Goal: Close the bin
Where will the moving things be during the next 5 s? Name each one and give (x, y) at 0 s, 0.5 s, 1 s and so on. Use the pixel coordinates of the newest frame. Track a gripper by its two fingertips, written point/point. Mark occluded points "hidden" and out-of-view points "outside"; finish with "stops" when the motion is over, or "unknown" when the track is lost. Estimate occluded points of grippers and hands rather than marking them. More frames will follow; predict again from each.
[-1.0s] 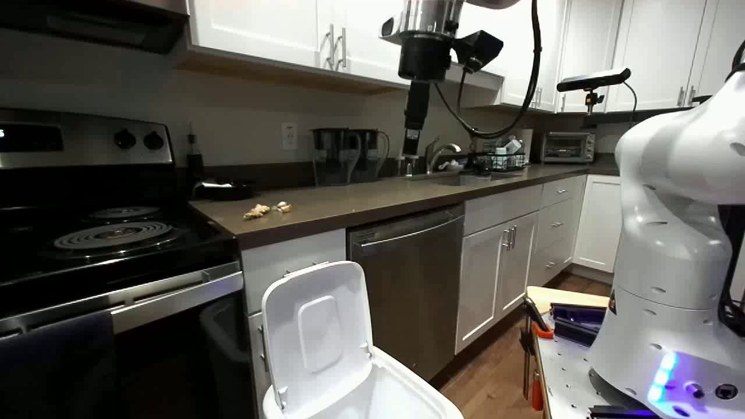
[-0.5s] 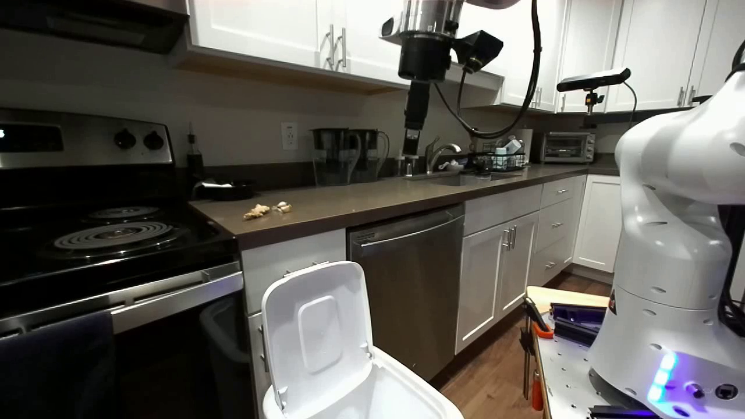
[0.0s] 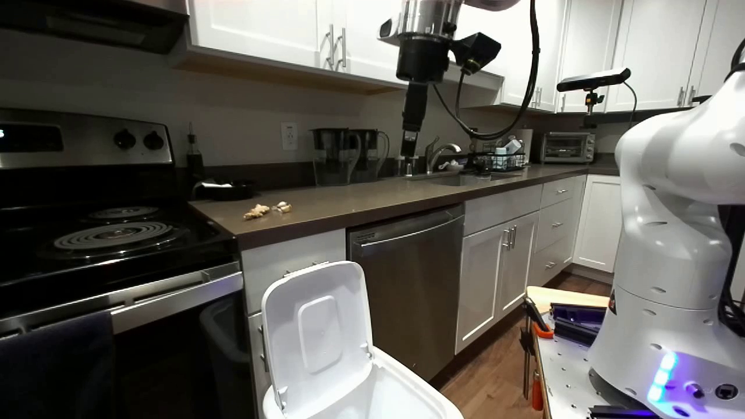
white bin lid: (318, 333) (318, 333) (318, 333) (318, 333) (318, 333) (318, 333) (318, 333) (328, 342) (340, 352) (351, 363) (355, 378)
robot gripper: (406, 157)/(410, 154) (366, 179)/(379, 172) (327, 201)/(348, 190) (312, 218)/(332, 208) (305, 239)/(324, 228) (302, 257)/(319, 247) (301, 270)/(316, 259) (323, 292)/(334, 282) (349, 315)/(356, 306) (374, 340)/(376, 330) (376, 370)/(378, 360)

